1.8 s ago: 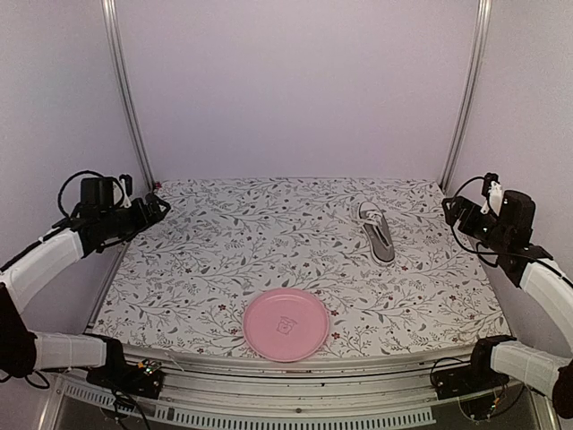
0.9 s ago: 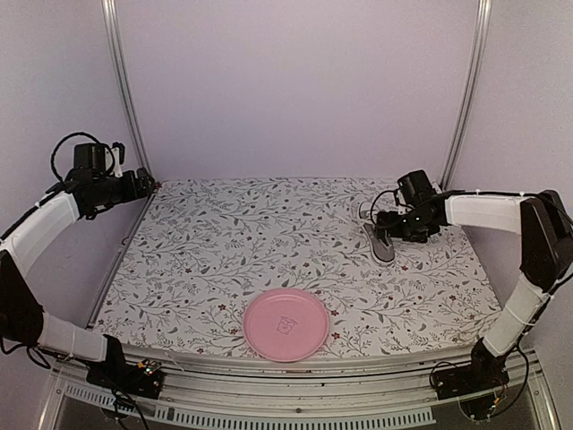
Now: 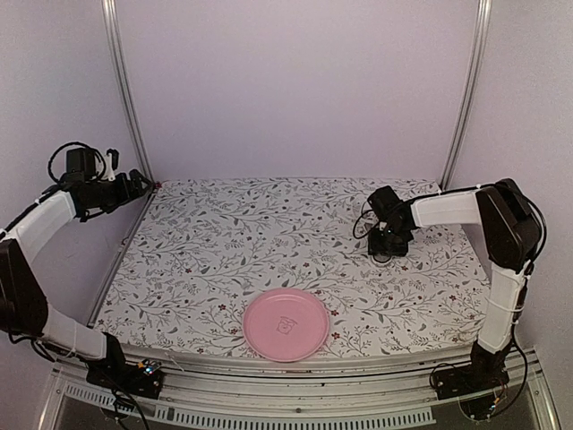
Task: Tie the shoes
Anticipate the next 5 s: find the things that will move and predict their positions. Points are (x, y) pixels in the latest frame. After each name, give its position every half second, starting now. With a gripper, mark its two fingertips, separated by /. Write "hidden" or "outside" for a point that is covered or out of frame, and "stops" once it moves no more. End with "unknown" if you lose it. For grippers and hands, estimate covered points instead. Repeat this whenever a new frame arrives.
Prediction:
grey sneaker with white laces: (377, 233) (374, 236) (374, 236) (374, 236) (374, 236) (374, 236) (388, 225) (397, 212) (337, 193) (337, 209) (353, 241)
robot's right gripper: (371, 251)/(390, 252) (375, 216)/(376, 216) (371, 247)/(392, 247) (375, 243)/(396, 244) (380, 254)/(402, 256) (380, 252)/(396, 253) (394, 246)/(396, 246) (404, 217)/(406, 217) (322, 188)/(324, 188) (344, 229)/(346, 230) (352, 249)/(354, 250)

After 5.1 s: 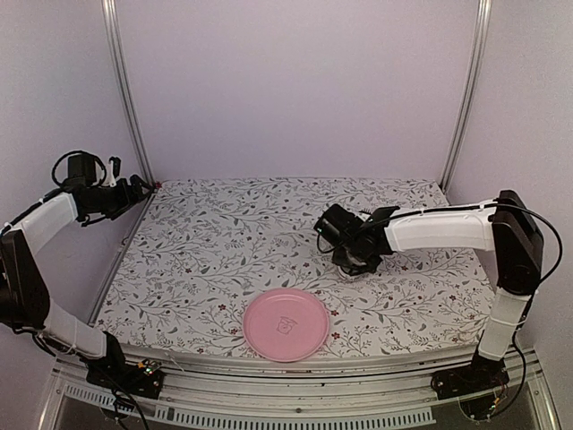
robot's left gripper: (133, 204)/(153, 190) (132, 204)/(153, 190) (129, 198)/(150, 186) (127, 199)/(149, 186) (126, 199)/(148, 186) (126, 199)/(148, 187) (150, 199)/(174, 191) (195, 211)/(218, 206) (210, 216)/(233, 210) (203, 230)/(226, 222) (195, 235)/(219, 226)
robot's right gripper: (351, 257)/(355, 258) (335, 233)/(369, 239) (308, 224)/(328, 220) (303, 233)/(315, 228) (301, 234)/(310, 229) (310, 217)/(311, 217) (380, 193)/(381, 193) (384, 221)/(385, 221) (320, 190)/(330, 188) (297, 220)/(306, 216) (296, 239)/(303, 235)

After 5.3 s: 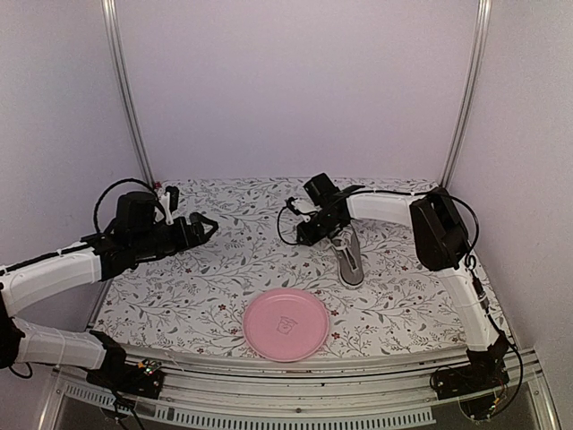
grey sneaker with white laces: (346, 252) (346, 252) (346, 252) (346, 252) (346, 252) (346, 252) (346, 252) (347, 260) (351, 278) (351, 286) (352, 293)
robot's left gripper: (194, 236)/(218, 227) (193, 236)/(217, 226) (197, 235)/(221, 226) (260, 231)/(285, 225) (319, 250)/(337, 242) (337, 246)/(348, 241) (338, 251)/(346, 248) (340, 253)/(341, 253) (349, 278)/(349, 278) (332, 285)/(350, 283) (303, 258)/(323, 254)
robot's right gripper: (299, 241)/(305, 238) (299, 243)/(299, 243) (314, 203)/(315, 203) (400, 215)/(401, 215) (420, 243)/(421, 243) (415, 247)/(415, 248) (414, 245)/(415, 245) (416, 242)/(416, 243) (419, 247)/(419, 247) (416, 258)/(417, 258) (414, 254)/(414, 255)

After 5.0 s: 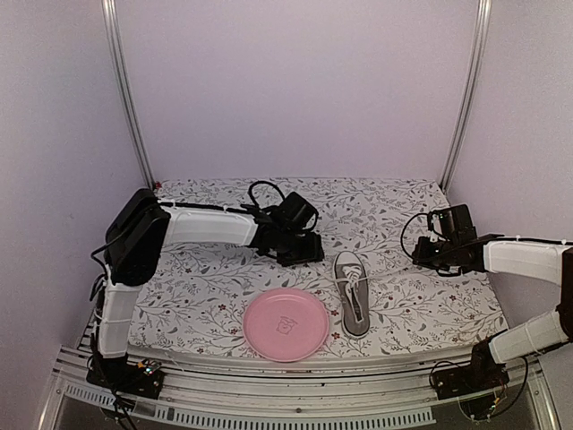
robot's left gripper: (301, 259)/(322, 256) (298, 260)/(316, 260) (310, 260)/(311, 260) (334, 231)/(334, 231) (361, 242)/(361, 242) (348, 255)/(358, 260) (324, 258)/(344, 261) (329, 267)/(344, 263) (337, 272)/(344, 270) (347, 262)/(348, 262) (358, 259)/(358, 259)
robot's right gripper: (414, 254)/(414, 255) (413, 260)/(414, 260) (413, 258)/(414, 259) (405, 223)/(405, 223) (391, 226)/(391, 226) (386, 218)/(387, 218) (390, 225)/(390, 225) (391, 224)/(391, 224) (392, 226)/(392, 226) (393, 217)/(393, 218) (385, 196)/(385, 196)

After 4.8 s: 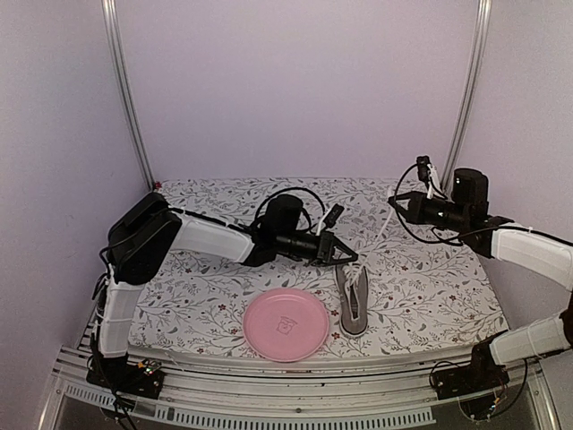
robot's right gripper: (389, 200)/(390, 200) (377, 194)/(377, 195) (373, 200)/(374, 200) (371, 200)/(372, 200) (368, 200)/(368, 200) (368, 201)/(378, 201) (374, 245)/(385, 247) (356, 254)/(366, 254) (352, 255)/(358, 254) (364, 252)/(364, 252) (364, 257)/(364, 257)

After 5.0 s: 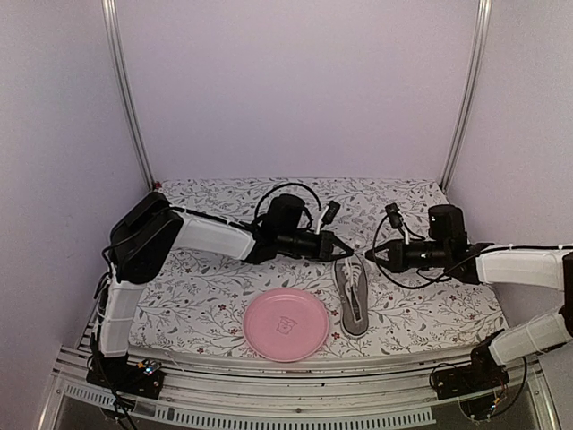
robot's left gripper: (352, 254)/(352, 254) (355, 256)/(355, 256) (353, 259)/(353, 259) (349, 256)/(349, 256) (349, 258)/(349, 258) (345, 259)/(349, 259) (325, 263)/(337, 263) (318, 270)/(327, 270) (323, 275)/(326, 275) (323, 282)/(324, 282) (328, 284)/(331, 284)
robot's right gripper: (366, 256)/(366, 256) (351, 274)/(352, 274) (350, 267)/(351, 267) (352, 267)/(353, 267) (339, 271)/(340, 271) (335, 271)/(336, 271) (333, 266)/(334, 266) (334, 268)/(335, 268) stops

